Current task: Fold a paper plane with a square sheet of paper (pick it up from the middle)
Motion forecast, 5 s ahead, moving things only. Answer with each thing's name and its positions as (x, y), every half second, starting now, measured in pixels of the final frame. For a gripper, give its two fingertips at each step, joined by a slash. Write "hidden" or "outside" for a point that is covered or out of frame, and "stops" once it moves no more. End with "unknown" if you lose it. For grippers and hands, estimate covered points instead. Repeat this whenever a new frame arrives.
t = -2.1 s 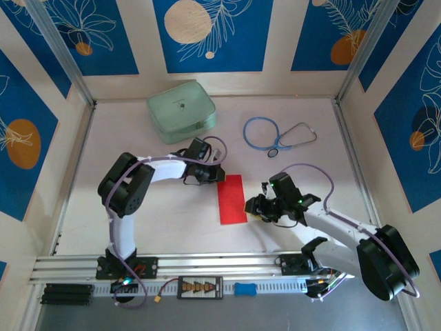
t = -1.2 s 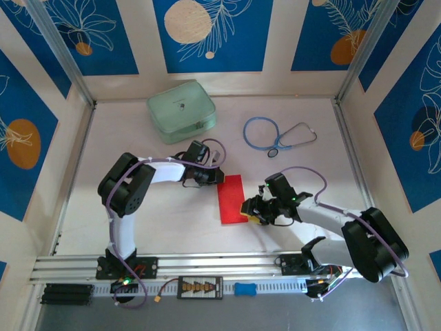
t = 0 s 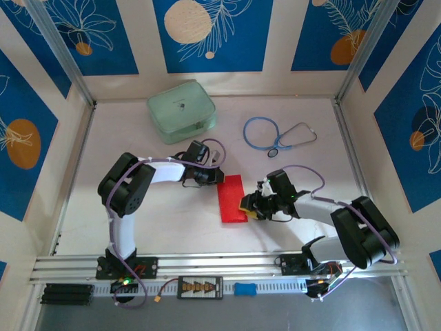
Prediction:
red sheet of paper: (232, 199) (232, 199) (232, 198) (231, 197) (229, 194) (229, 192) (229, 190) (229, 190) (229, 190) (229, 193) (229, 194)
robot's left gripper: (223, 182)/(224, 182) (223, 182)/(225, 181) (224, 181)/(225, 181) (222, 176)/(227, 175) (212, 173)/(219, 173) (225, 195)/(234, 200) (234, 203)/(245, 218) (233, 203)/(243, 218) (236, 207)/(238, 210) (237, 204)/(237, 204) (237, 206)/(238, 206)
robot's right gripper: (240, 207)/(246, 212) (239, 204)/(245, 209) (239, 200)/(243, 203) (241, 203)/(242, 204) (237, 197)/(238, 198) (237, 193)/(240, 196) (238, 193)/(239, 194) (239, 193)/(240, 194) (238, 193)/(241, 194) (250, 186)/(256, 191) (250, 201)/(251, 202)

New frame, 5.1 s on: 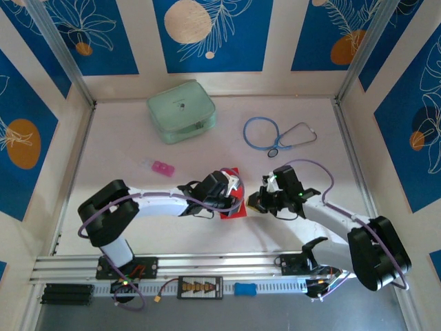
robot's left gripper: (238, 205)/(239, 206) (238, 206)/(239, 206) (237, 208)/(237, 208) (235, 208)/(236, 208) (234, 208)/(234, 208) (226, 204)/(227, 205) (224, 202)/(224, 202) (224, 203)/(225, 203) (223, 201)/(224, 202) stops
robot's right gripper: (247, 204)/(248, 204) (242, 206)/(243, 206) (242, 205)/(242, 205) (242, 210)/(243, 210) (242, 210)/(242, 211) (242, 210)/(242, 211) (241, 210)/(242, 210) (238, 208)/(238, 208) (240, 209)/(240, 210) stops

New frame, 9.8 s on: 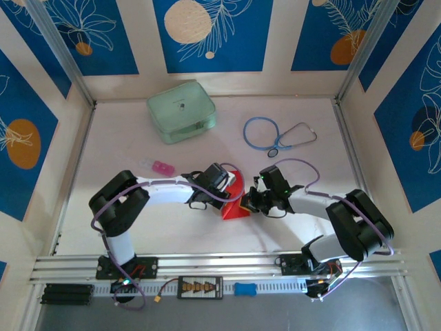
robot's left gripper: (224, 199)/(224, 200) (224, 199)/(224, 199) (224, 199)/(224, 199) (224, 199)/(224, 199) (224, 199)/(224, 199) (224, 199)/(224, 200) (224, 199)/(224, 200) (224, 199)/(224, 200) (222, 199)/(225, 200) (228, 196)/(229, 196) (235, 207)/(235, 207)
robot's right gripper: (241, 205)/(241, 205) (232, 196)/(233, 196) (233, 201)/(233, 201) (234, 193)/(235, 193) (239, 198)/(240, 198) (242, 195)/(243, 196) (246, 190)/(246, 191) (235, 196)/(236, 196) (236, 199)/(237, 199) stops

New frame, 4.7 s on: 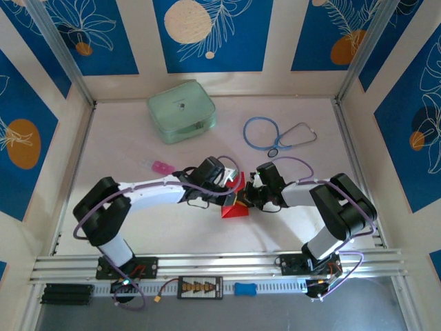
robot's left gripper: (234, 200)/(234, 200) (233, 210)/(234, 210) (230, 215)/(231, 215) (227, 218)/(227, 218) (229, 212)/(230, 212) (228, 215)/(229, 215) (225, 218)/(225, 218) (227, 213)/(227, 213) (232, 210)/(232, 210) stops

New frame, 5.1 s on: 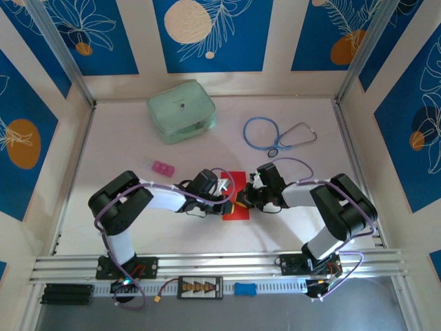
robot's left gripper: (232, 211)/(232, 211) (232, 211)/(232, 211) (232, 211)/(232, 211) (235, 206)/(235, 206) (238, 205)/(238, 205) (230, 212)/(230, 212) (221, 220)/(221, 220) (225, 202)/(225, 202) (227, 200)/(227, 200) (225, 204)/(225, 204) (225, 203)/(225, 203)
robot's right gripper: (237, 200)/(237, 200) (246, 193)/(246, 194) (241, 194)/(241, 194) (242, 195)/(242, 195) (242, 195)/(242, 195) (240, 194)/(241, 195) (240, 194)/(240, 195) (242, 187)/(246, 189) (243, 207)/(250, 211) (244, 211)/(251, 215) (240, 208)/(247, 212)

